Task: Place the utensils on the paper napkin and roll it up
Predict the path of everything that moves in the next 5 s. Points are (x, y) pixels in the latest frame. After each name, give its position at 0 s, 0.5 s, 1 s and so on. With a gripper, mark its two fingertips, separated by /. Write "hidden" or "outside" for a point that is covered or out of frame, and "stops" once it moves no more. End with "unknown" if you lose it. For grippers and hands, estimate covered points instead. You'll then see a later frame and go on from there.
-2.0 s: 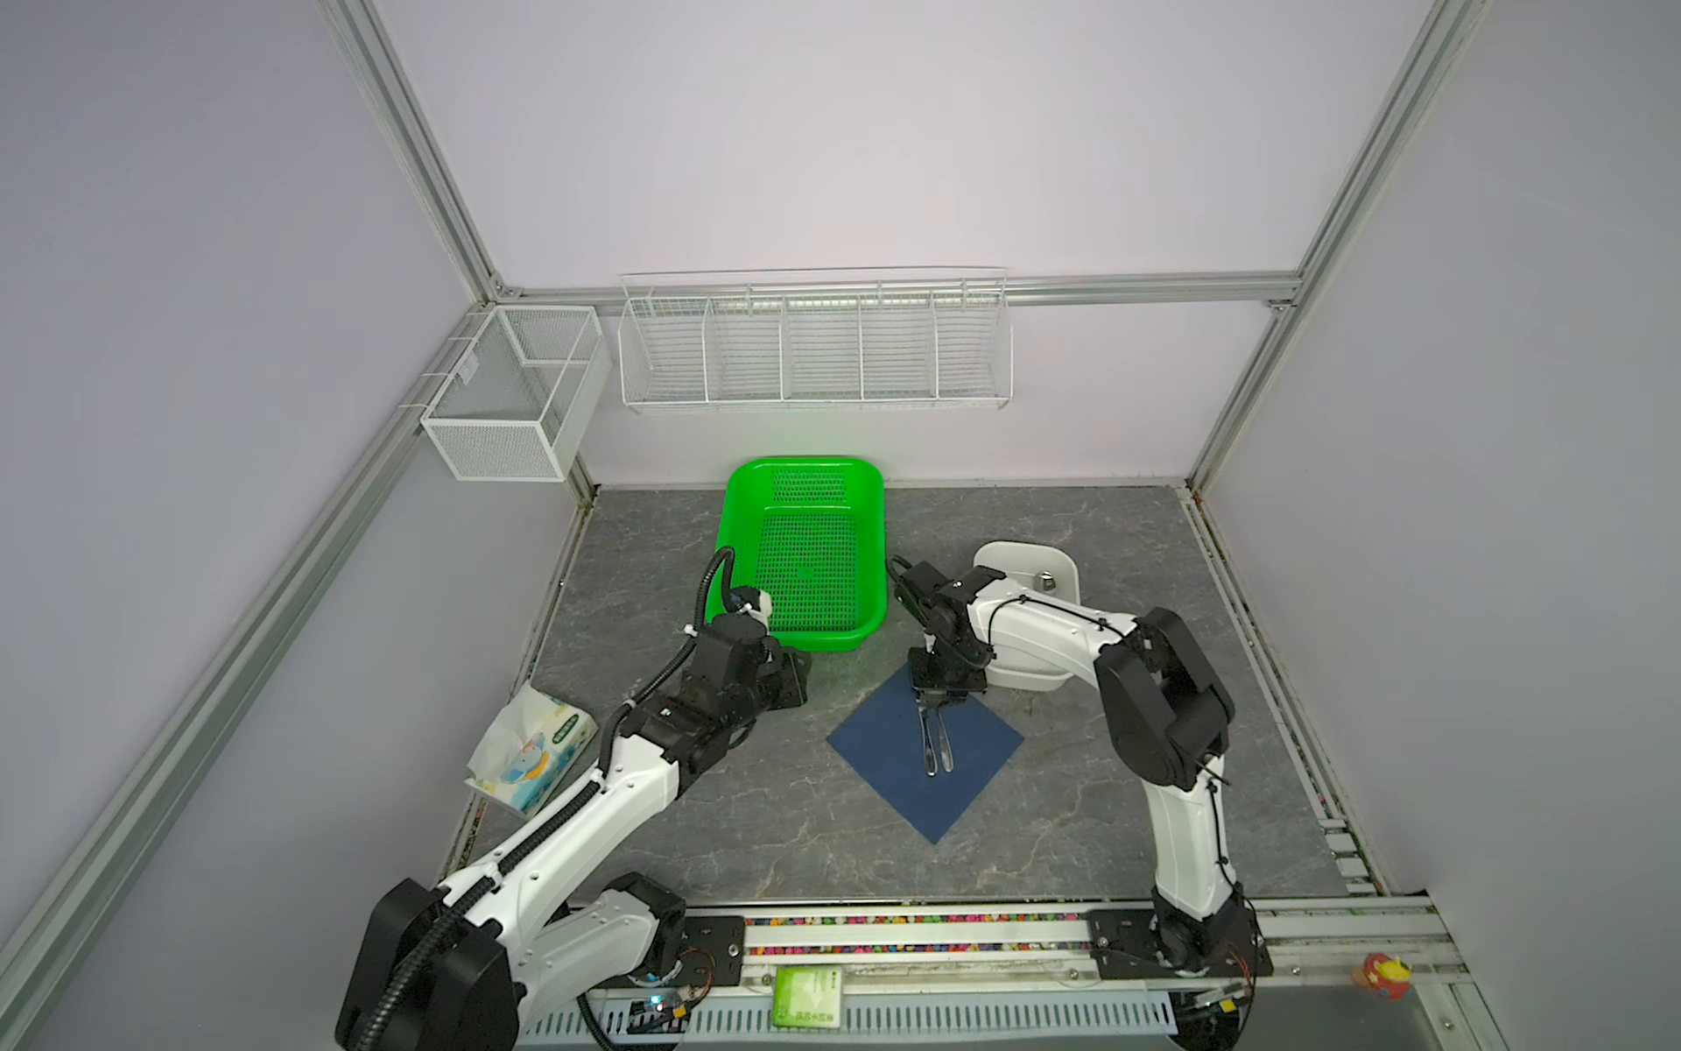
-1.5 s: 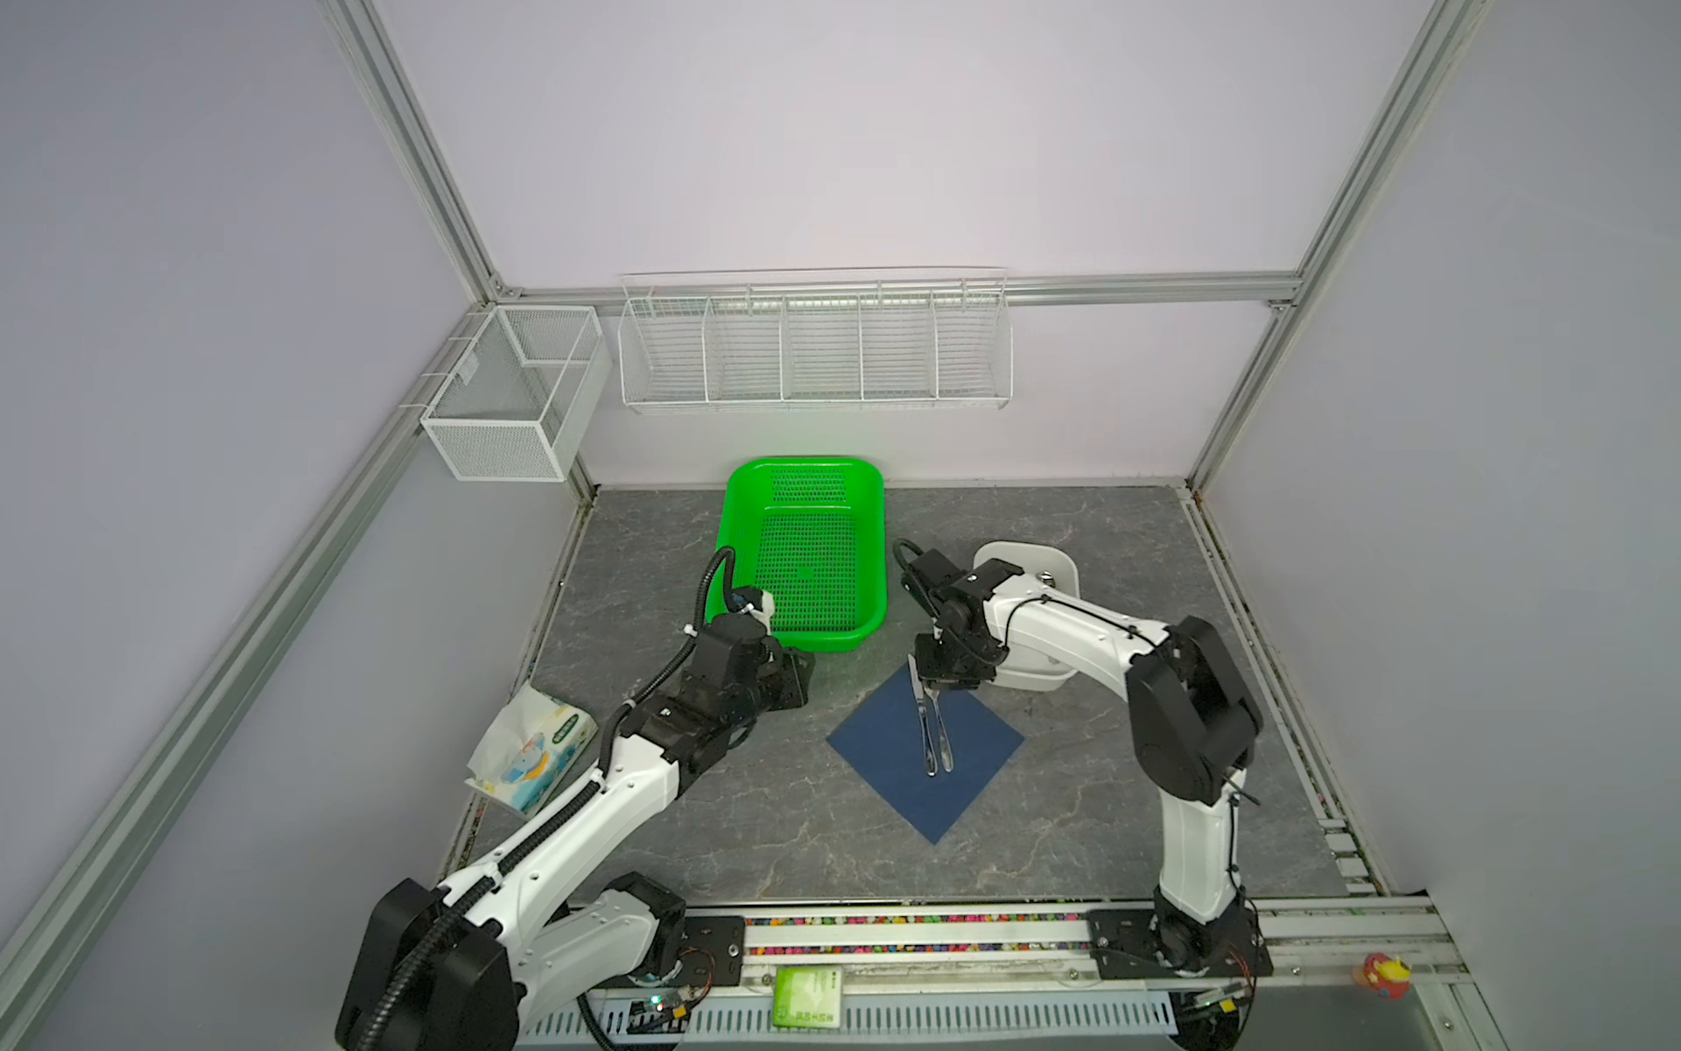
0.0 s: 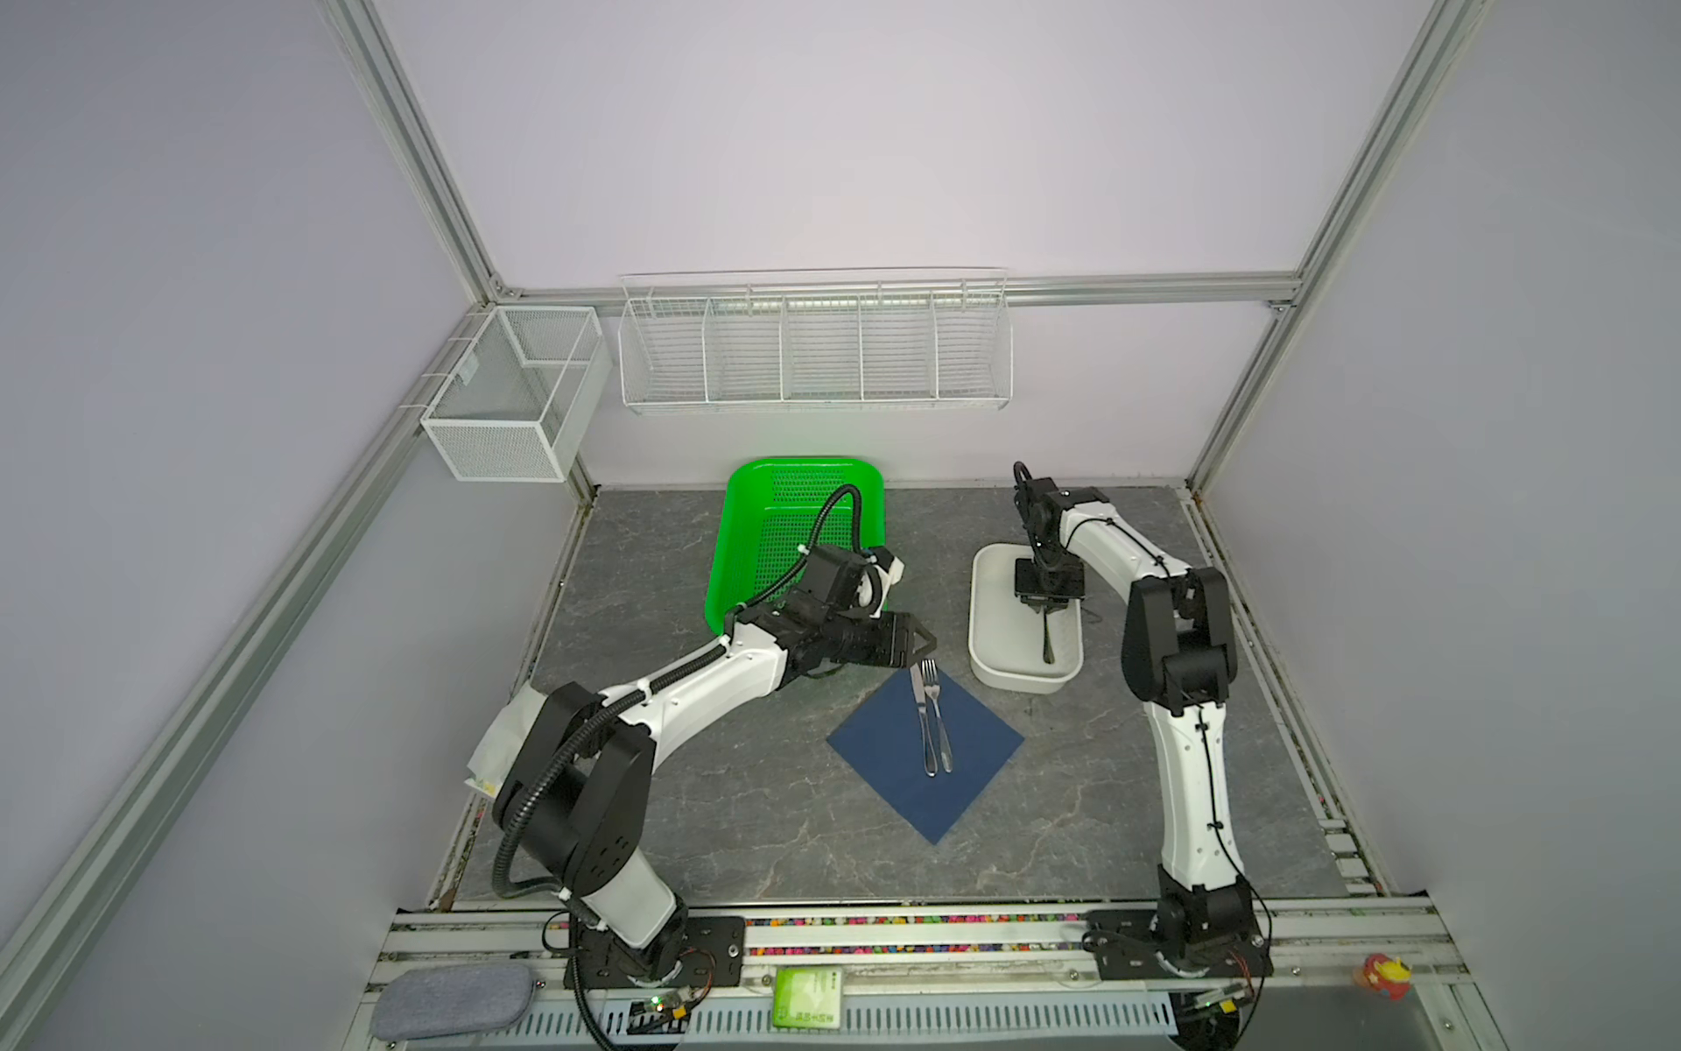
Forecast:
metal spoon: (1045, 617) (1036, 623) (1028, 625) (1020, 630) (1017, 633) (1017, 633) (1015, 629) (1012, 618) (996, 627) (958, 672) (919, 717)
robot's left gripper: (903, 642)/(935, 644) (901, 642)/(933, 643) (899, 640)/(931, 642) (896, 635)/(927, 637) (885, 627)/(918, 629) (881, 638)/(913, 638) (876, 635)/(909, 635) (876, 636)/(908, 635) (871, 638)/(903, 637) (843, 645)/(877, 642) (835, 647)/(869, 645)
robot's right gripper: (1038, 610)/(1047, 610) (1023, 615)/(1033, 616) (1025, 617)/(1028, 617) (1014, 621)/(1015, 621) (1013, 625)/(1019, 625) (1010, 624)/(1019, 624) (1012, 621)/(1014, 621) (1007, 603)/(1009, 603) (999, 596)/(1001, 596) (930, 673)/(932, 672) (909, 697)/(911, 697)

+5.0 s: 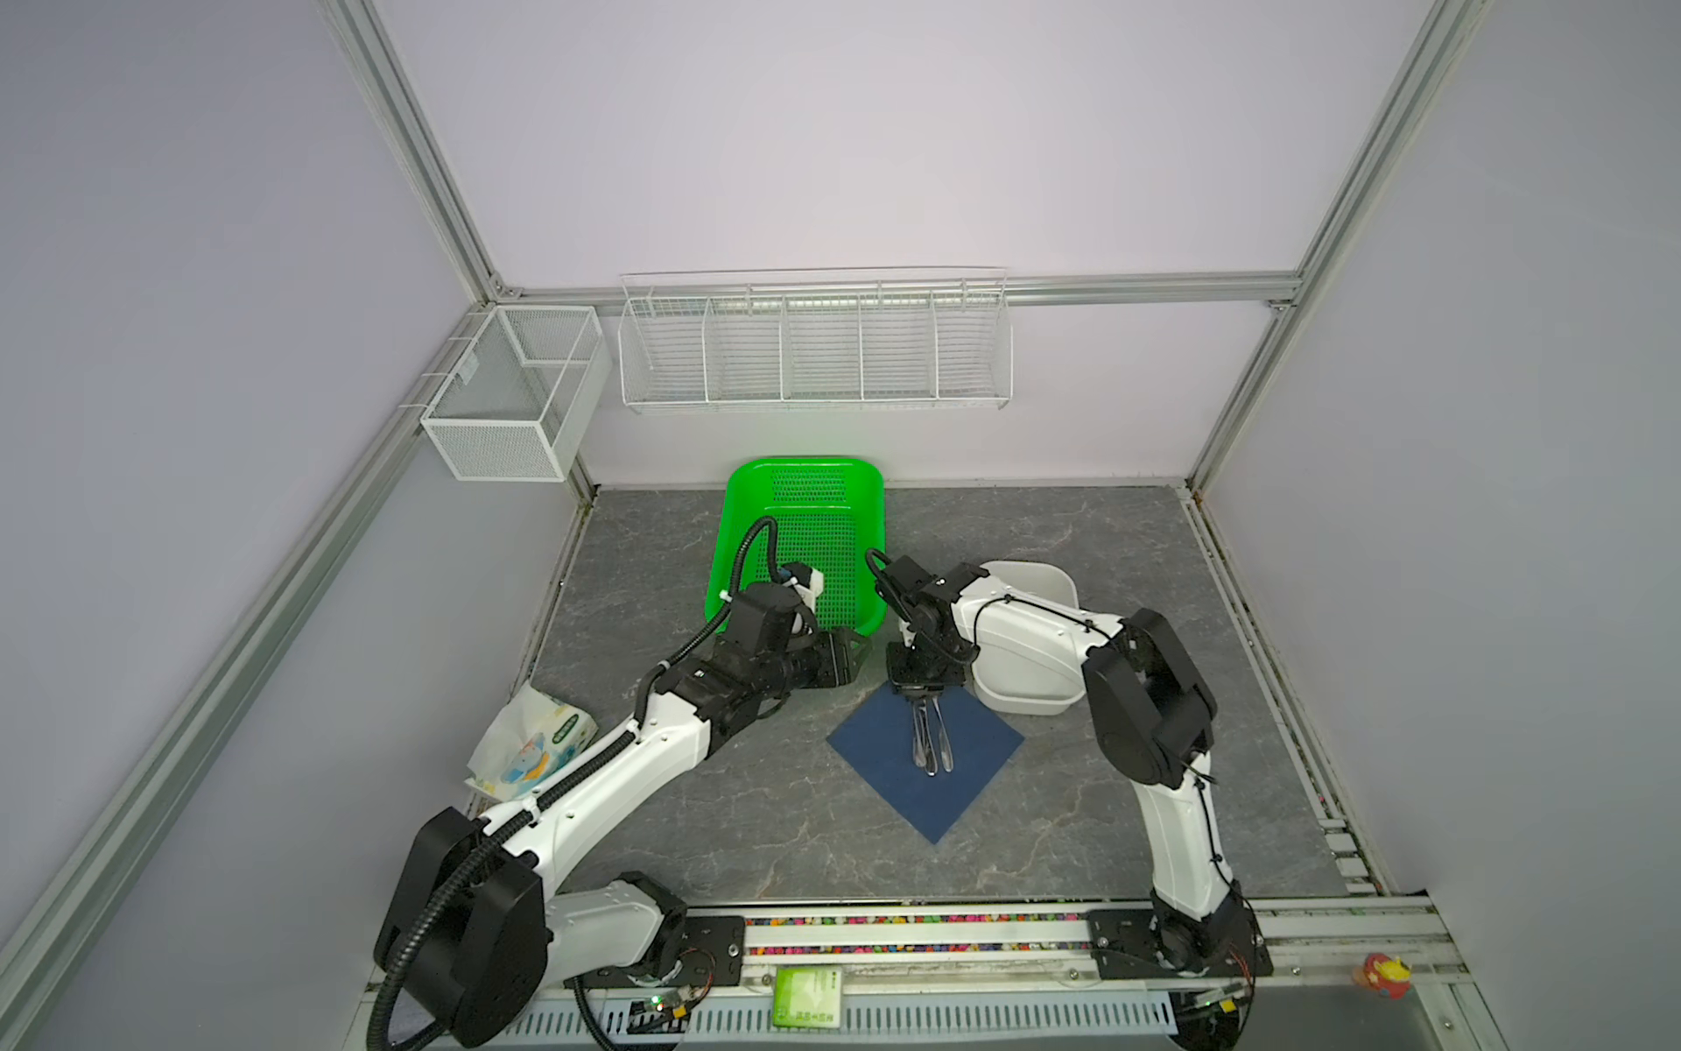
robot's left gripper: (835, 647)/(869, 645) (831, 650)/(864, 647) (830, 650)/(864, 646) (832, 652)/(864, 648) (835, 667)/(866, 661) (835, 672)/(866, 666) (825, 680)/(859, 675) (824, 718)/(862, 709) (825, 741)/(862, 730) stops
robot's right gripper: (909, 698)/(911, 698) (909, 701)/(914, 701) (910, 696)/(917, 696) (930, 688)/(945, 688) (963, 692)/(996, 696) (956, 687)/(993, 692) (932, 706)/(969, 711) (941, 779)/(980, 785) (933, 830)/(968, 842) (907, 820)/(940, 837) (906, 784)/(937, 804)

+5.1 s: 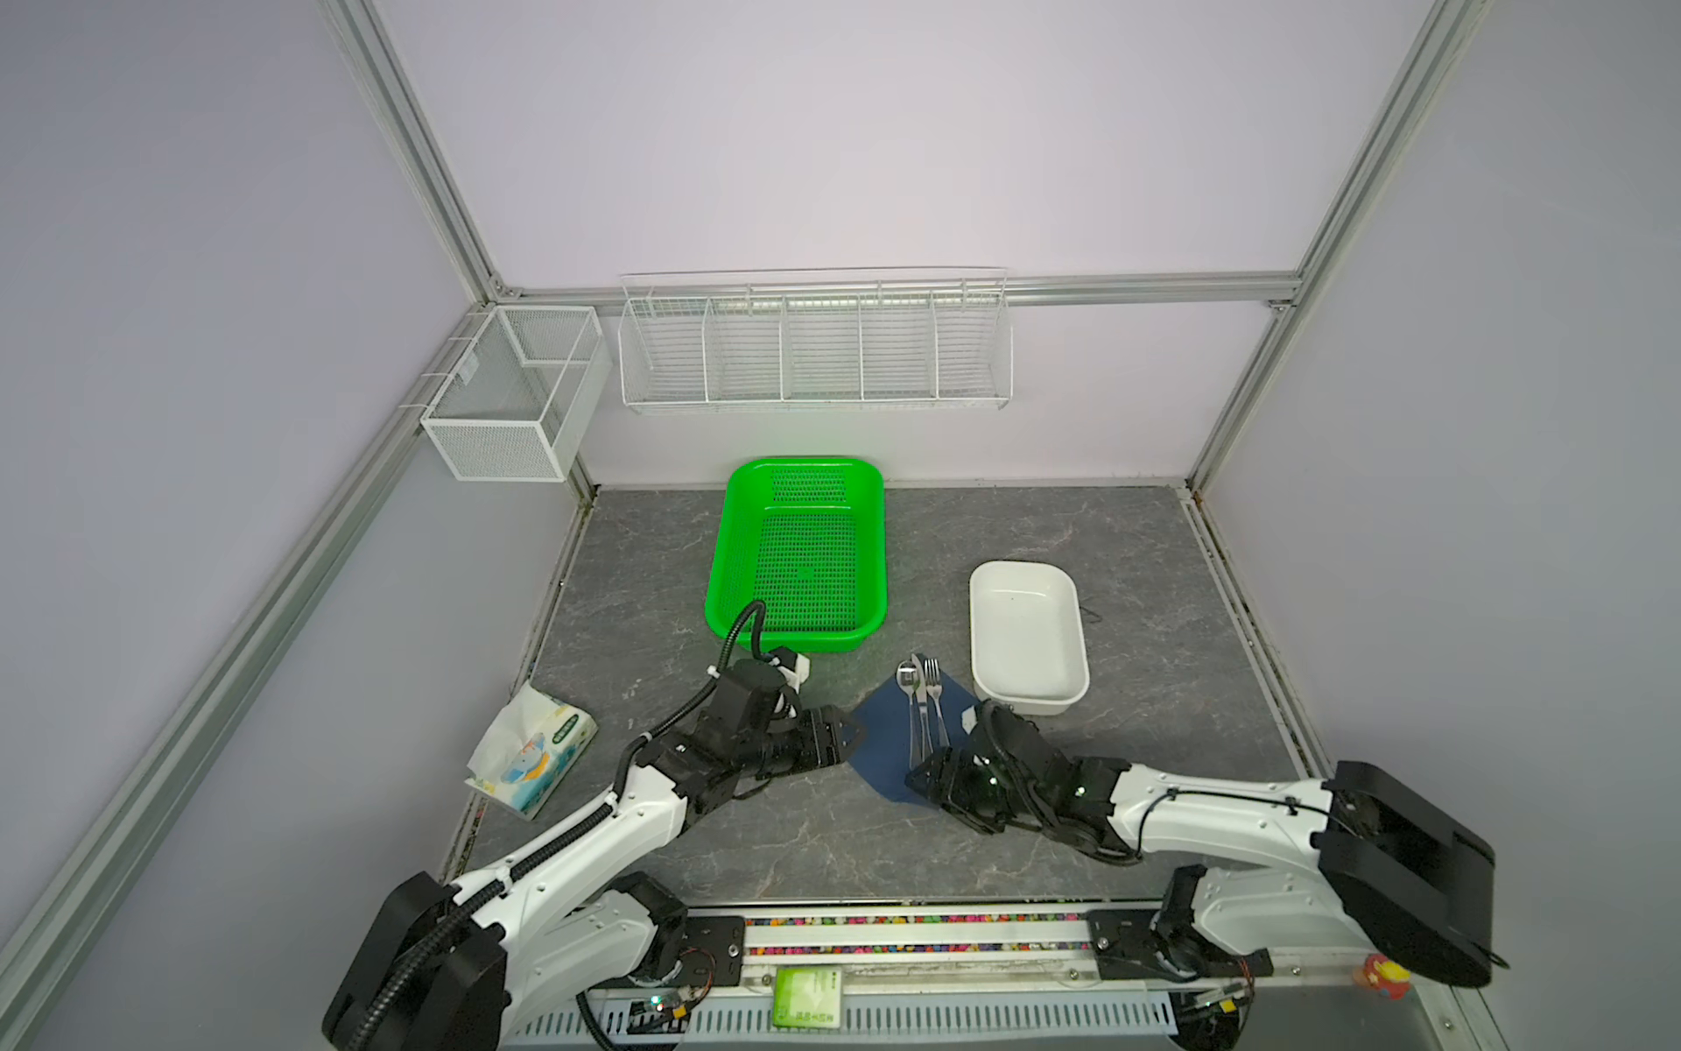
robot's left gripper: (825, 742)/(863, 731) (834, 750)/(868, 741) (857, 752)/(889, 746) (884, 752)/(912, 748) (900, 760)/(919, 758) (915, 749)/(920, 749) (922, 732)/(927, 732) (918, 738)/(921, 738) (922, 732)/(924, 732) (909, 730)/(929, 731) (905, 742)/(924, 744)
robot's right gripper: (906, 780)/(937, 800) (903, 769)/(934, 789) (912, 750)/(942, 773) (917, 749)/(942, 769) (922, 753)/(942, 769) (939, 757)/(956, 770) (951, 760)/(959, 765) (940, 762)/(946, 765) stops

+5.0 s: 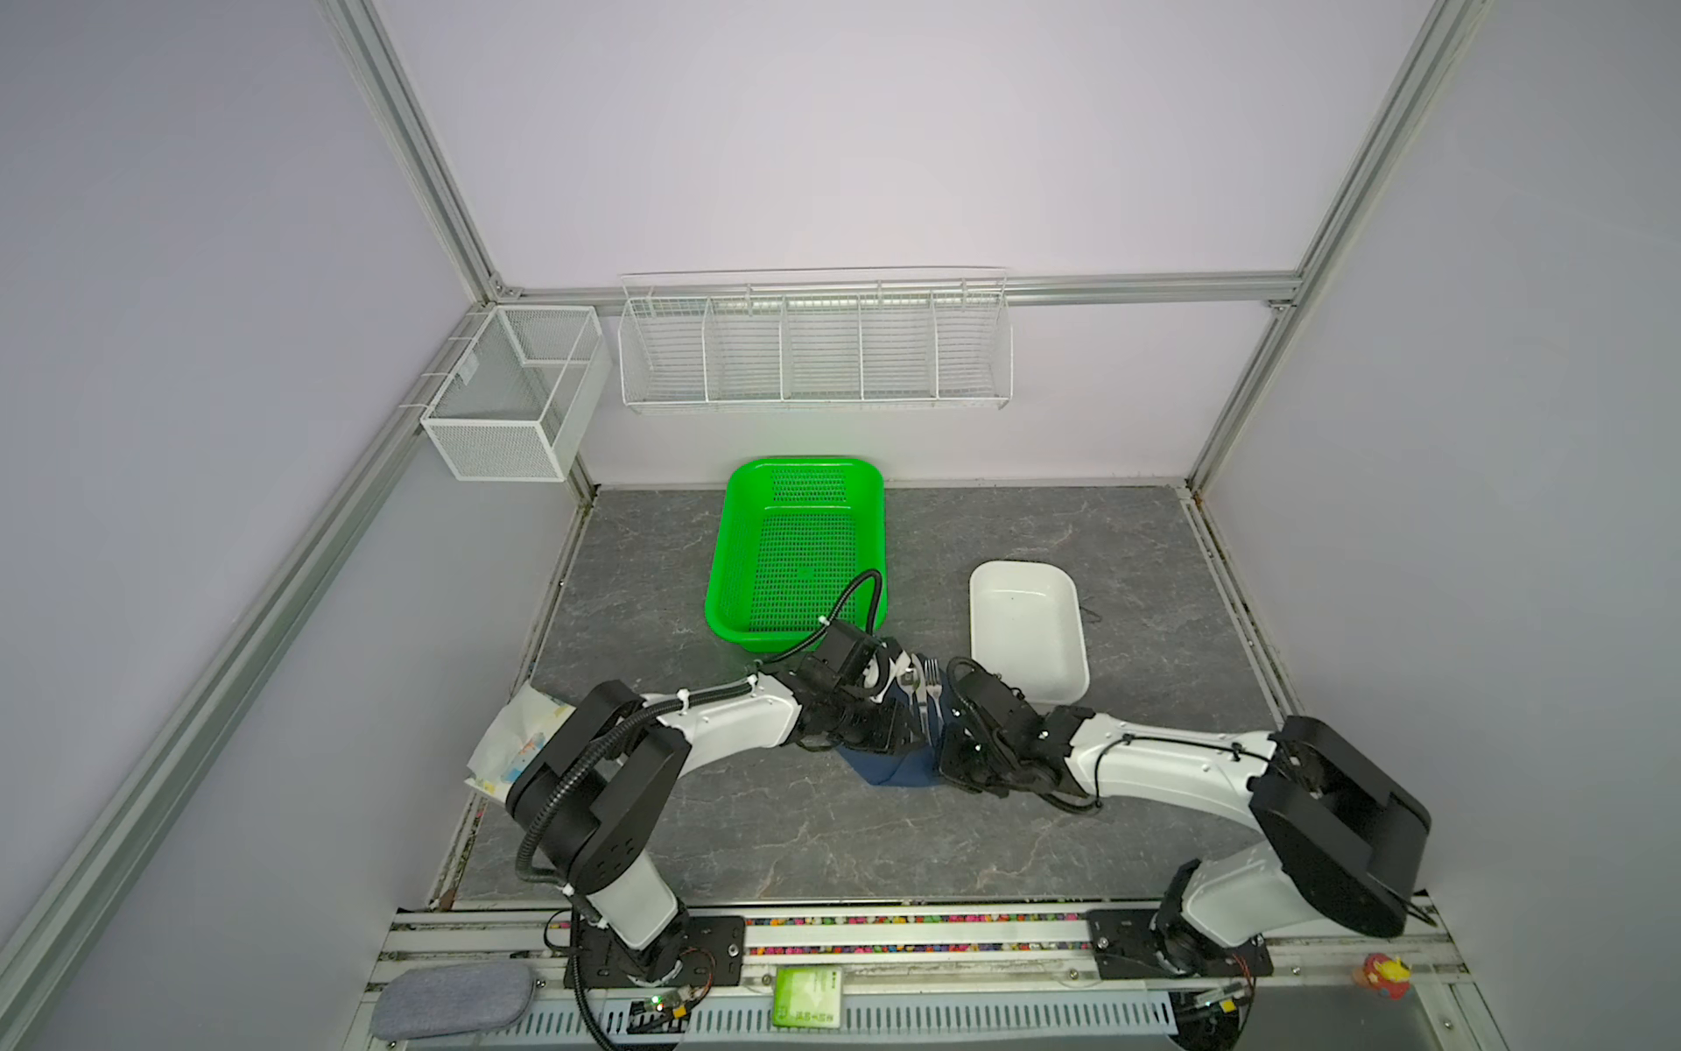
robot's right gripper: (935, 767)/(937, 768) (936, 769)/(939, 770) (936, 769)/(939, 770) (945, 762)/(949, 764) (984, 769)/(991, 772) (996, 764)/(1006, 768) (983, 766)/(996, 772) (985, 752)/(998, 761) (1001, 683)/(1014, 692) (995, 721)/(1017, 735) (989, 753)/(1011, 770)

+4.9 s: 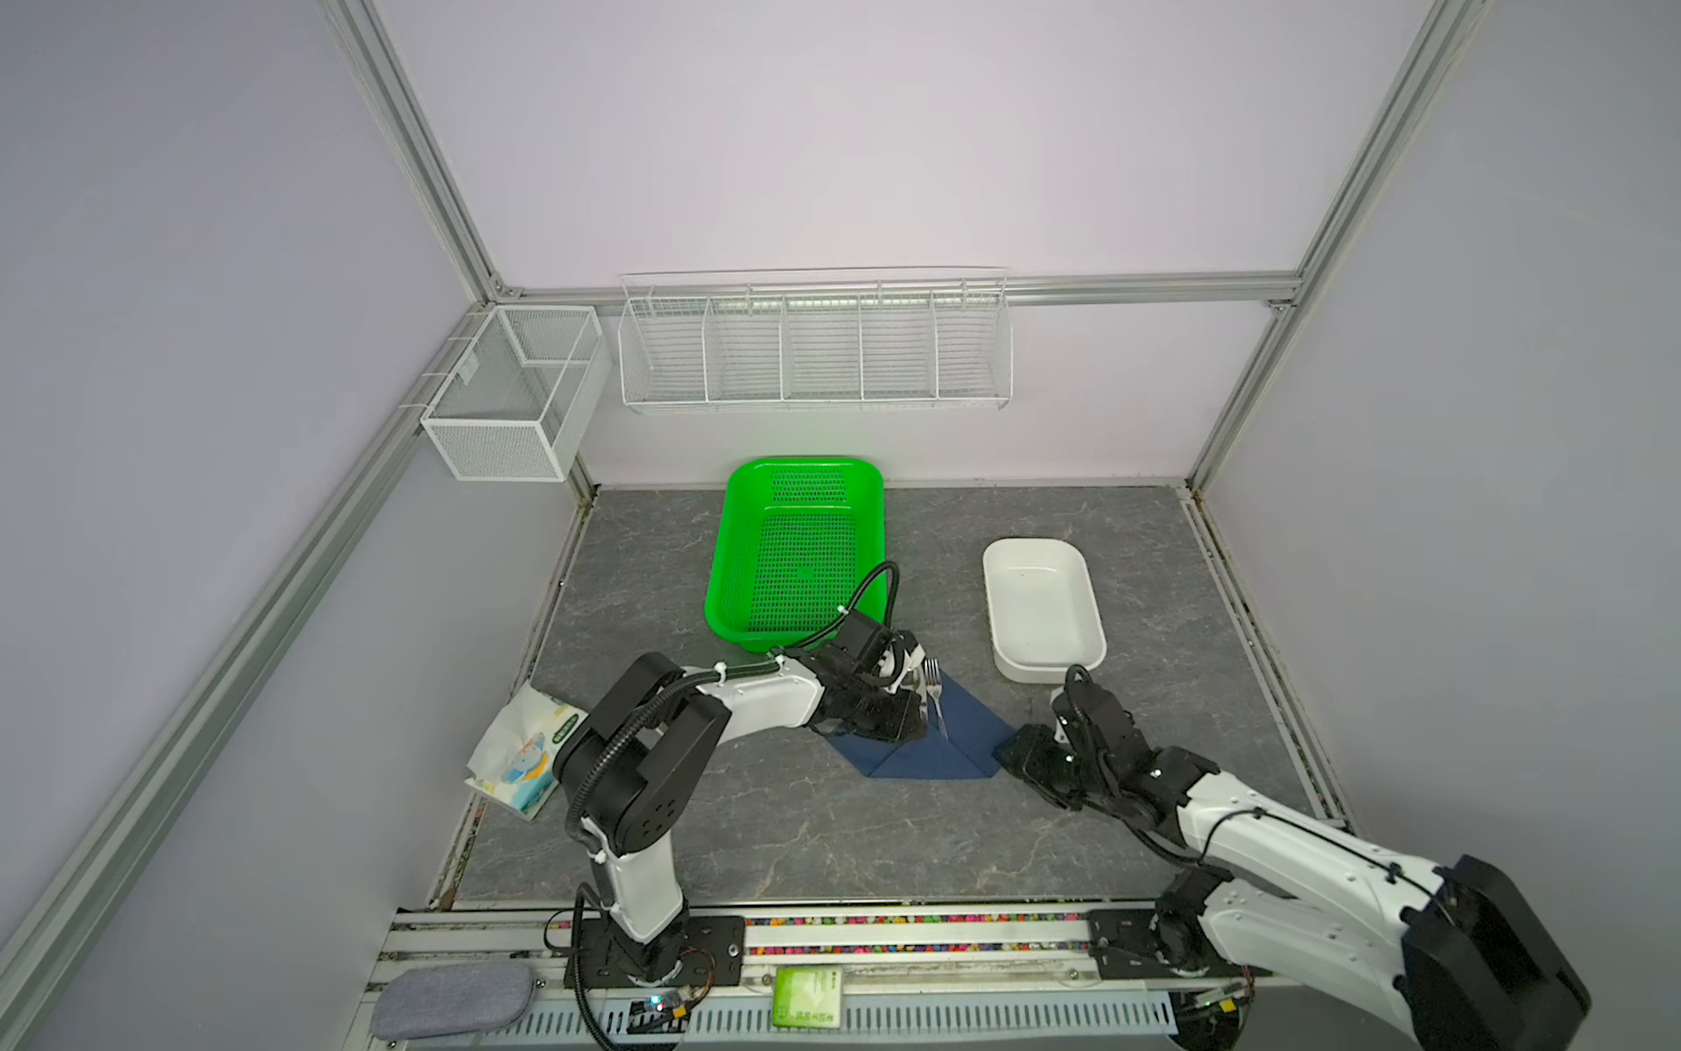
robot's right gripper: (994, 752)/(1018, 770) (985, 755)/(1007, 773) (978, 729)/(998, 749) (962, 721)/(986, 741) (969, 709)/(994, 728) (971, 700)/(993, 714) (967, 709)/(986, 717) (972, 728)/(993, 736) (957, 746)/(981, 756) (966, 761)/(992, 773) (960, 737)/(984, 749)

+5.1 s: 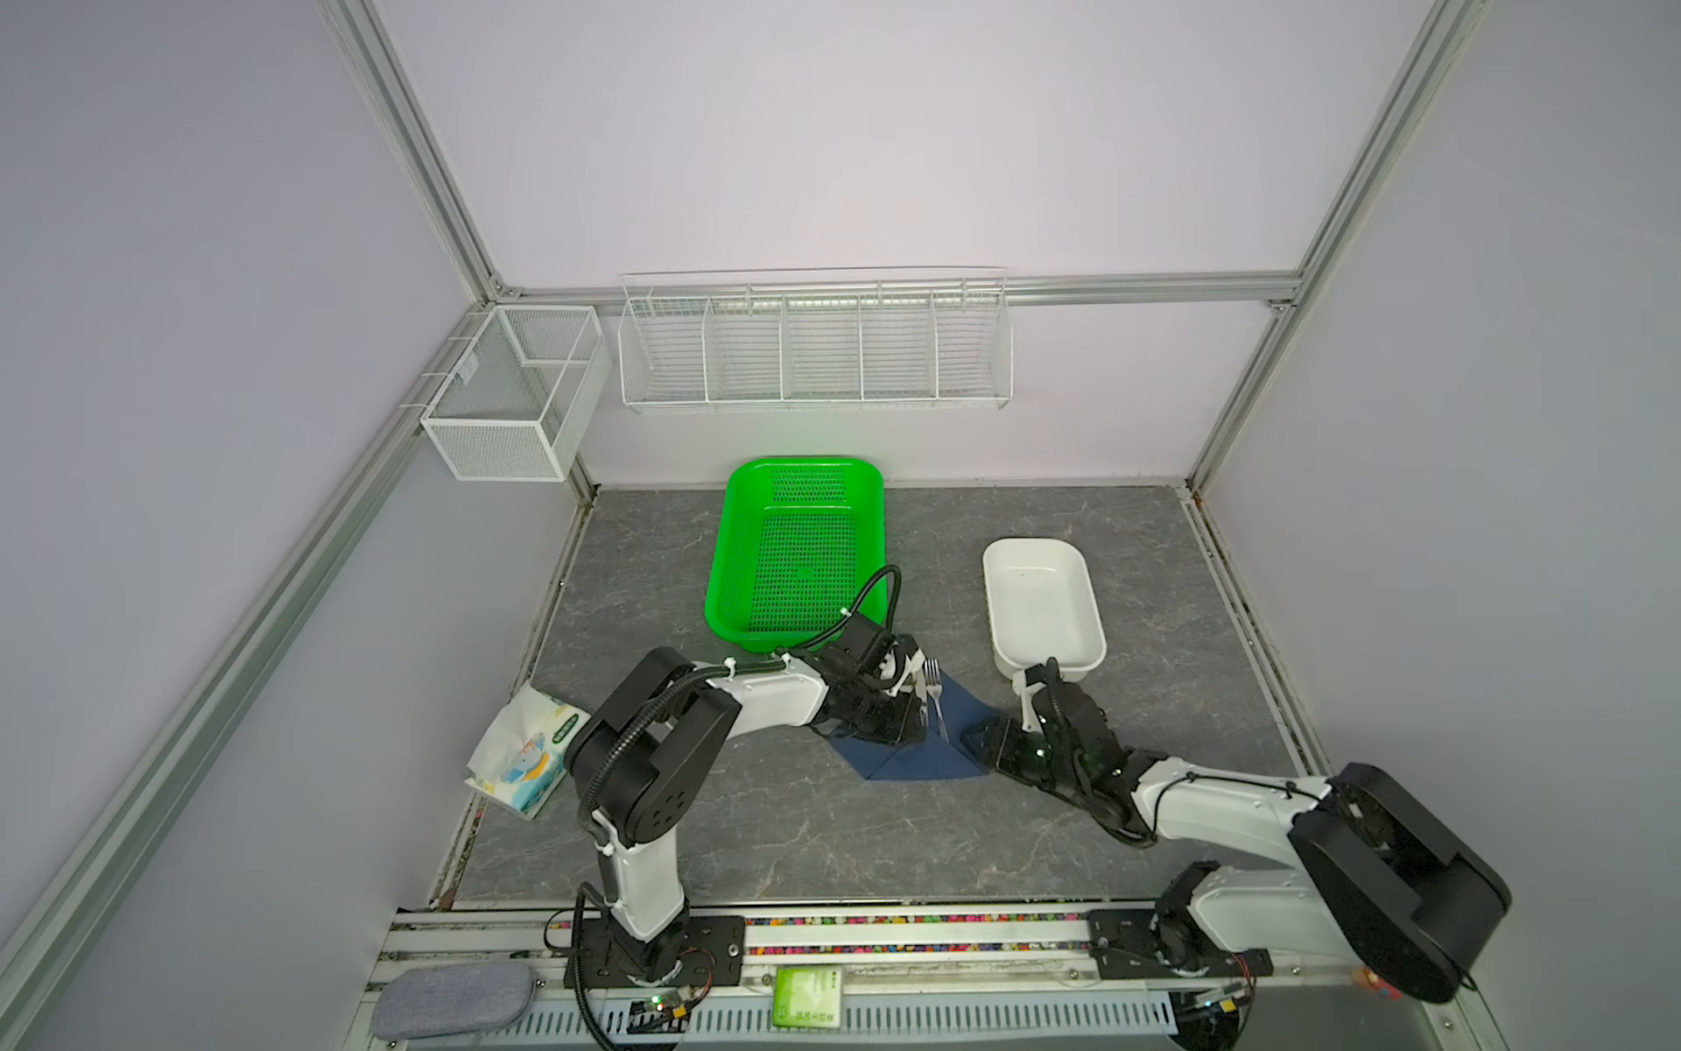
robot's left gripper: (921, 738)/(924, 738) (921, 737)/(924, 737) (922, 735)/(925, 736) (922, 735)/(925, 736) (918, 730)/(930, 732) (914, 719)/(923, 721) (941, 769)/(944, 769) (937, 769)/(940, 769) stops
robot's right gripper: (961, 736)/(982, 746) (955, 737)/(975, 746) (947, 744)/(967, 749) (948, 751)/(961, 753) (957, 753)/(962, 753) (955, 751)/(960, 751) (955, 751)/(960, 752) (955, 751)/(960, 752) (950, 739)/(959, 740) (941, 734)/(945, 735) (924, 731)/(926, 731)

